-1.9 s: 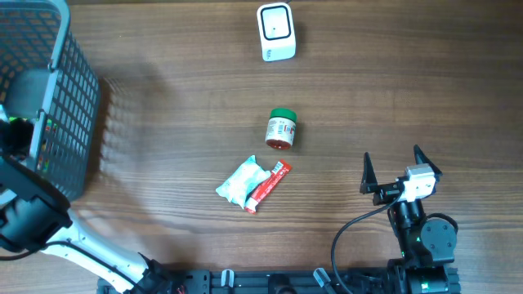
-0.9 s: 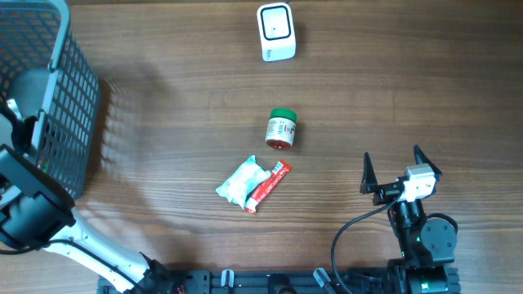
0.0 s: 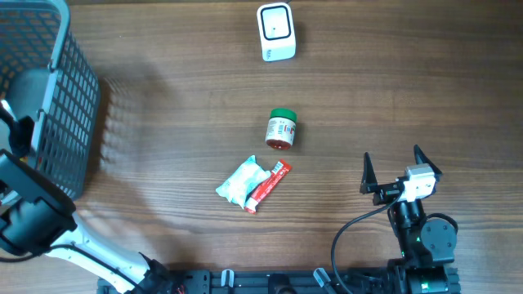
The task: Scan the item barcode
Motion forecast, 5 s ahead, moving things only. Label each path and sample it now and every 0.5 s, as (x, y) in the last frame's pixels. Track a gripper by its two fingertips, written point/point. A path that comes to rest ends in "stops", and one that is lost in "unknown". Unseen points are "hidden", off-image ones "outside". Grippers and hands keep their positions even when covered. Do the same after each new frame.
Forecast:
green Haribo candy bag: (29, 143) hidden (61, 73) (158, 135) (201, 166) (203, 165) (203, 164) stops
robot's left gripper: (29, 148)/(31, 147) outside (73, 70)/(77, 69) (172, 122)/(175, 121) (197, 157)/(230, 151) (188, 157)/(226, 150) (183, 145)/(222, 136) (184, 136)/(222, 127) (197, 154)/(197, 153) (202, 197)/(202, 197) (214, 197)/(219, 195)

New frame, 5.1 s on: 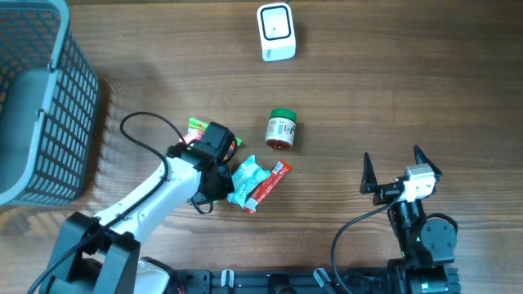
teal packet: (246, 181) (250, 180) (252, 179) (250, 177) (243, 174) (242, 173) stops
long red stick pack: (267, 186) (270, 188) (270, 189) (270, 189) (270, 189) (270, 189) (274, 194) stops
robot's left gripper: (215, 194)/(221, 193) (220, 185)/(225, 183) (232, 193)/(232, 193) (261, 192)/(261, 192) (262, 165)/(262, 165) (251, 169)/(251, 169) (248, 179)/(248, 179) (244, 170)/(244, 170) (237, 152)/(237, 152) (237, 148)/(237, 148) (177, 119)/(178, 119)

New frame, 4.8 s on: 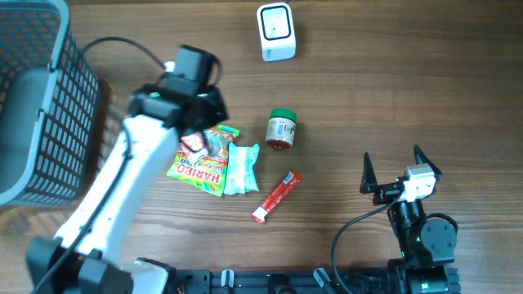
green-lidded jar: (281, 128) (281, 128) (281, 128) (281, 128) (281, 128) (284, 130) (285, 131) (293, 132) (303, 132) (310, 130) (309, 131)
robot's left gripper: (211, 113)/(211, 113) (154, 128)/(171, 118) (137, 133)/(175, 111) stops
robot's right gripper: (365, 156)/(411, 148) (351, 162)/(391, 150) (353, 148)/(393, 141) (339, 76)/(375, 81) (284, 107)/(315, 111) (274, 122)/(303, 126) (275, 125)/(302, 128) (281, 132)/(301, 132) (293, 132)/(315, 129) (297, 130)/(328, 124) (297, 96)/(336, 88)

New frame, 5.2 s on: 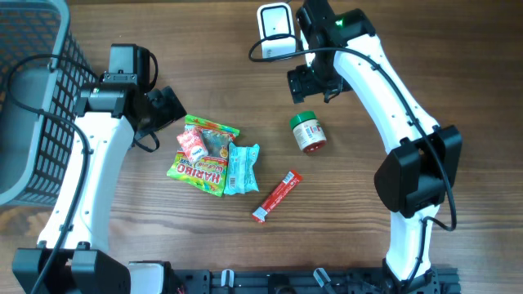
green-lidded jar: (308, 131) (311, 134) (314, 137) (318, 141) (322, 145) stops
robot's right gripper: (299, 101)/(332, 93) (296, 108)/(326, 101) (299, 131)/(325, 124) (297, 130)/(328, 122) (312, 128)/(349, 130) (304, 134)/(340, 145) (303, 135)/(338, 144) (320, 107)/(355, 126) (301, 129)/(301, 129) (295, 158)/(295, 158) (322, 159)/(322, 159)

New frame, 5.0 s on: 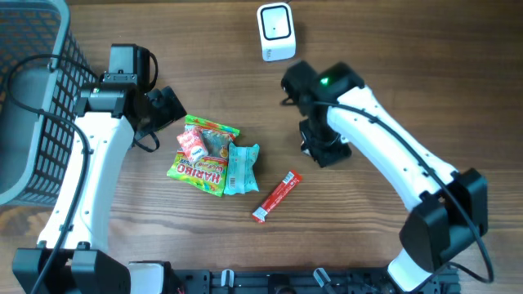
green-lidded jar: (320, 147) (321, 147) (321, 147) (319, 145) (317, 143) (315, 140) (318, 139) (318, 138) (314, 139) stops
robot's right gripper: (322, 160)/(322, 160) (321, 166)/(321, 166) (331, 161)/(331, 161) (332, 156)/(332, 157) (337, 145)/(337, 145) (333, 132)/(333, 132) (336, 117)/(346, 119) (343, 129)/(344, 130) (334, 141)/(335, 141) (326, 135)/(337, 137) (329, 131)/(337, 132)

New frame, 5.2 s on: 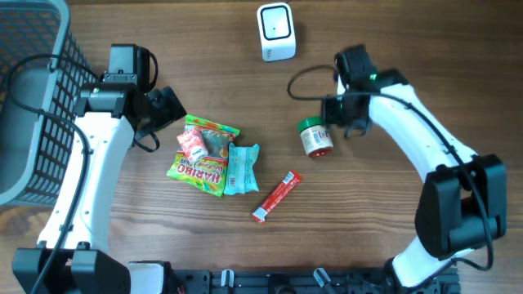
green-lidded jar: (315, 136) (315, 136) (315, 136) (316, 136) (316, 136) (319, 130) (323, 121) (326, 120) (329, 124) (330, 127) (330, 129)
robot's right gripper: (322, 116)/(347, 117) (317, 84)/(354, 77) (305, 120)/(336, 111) (293, 120)/(322, 108) (298, 134)/(324, 123) (303, 134)/(323, 126) (301, 117)/(323, 109) (313, 97)/(341, 91) (321, 106)/(348, 103) (320, 119)/(344, 116) (318, 120)/(356, 114)

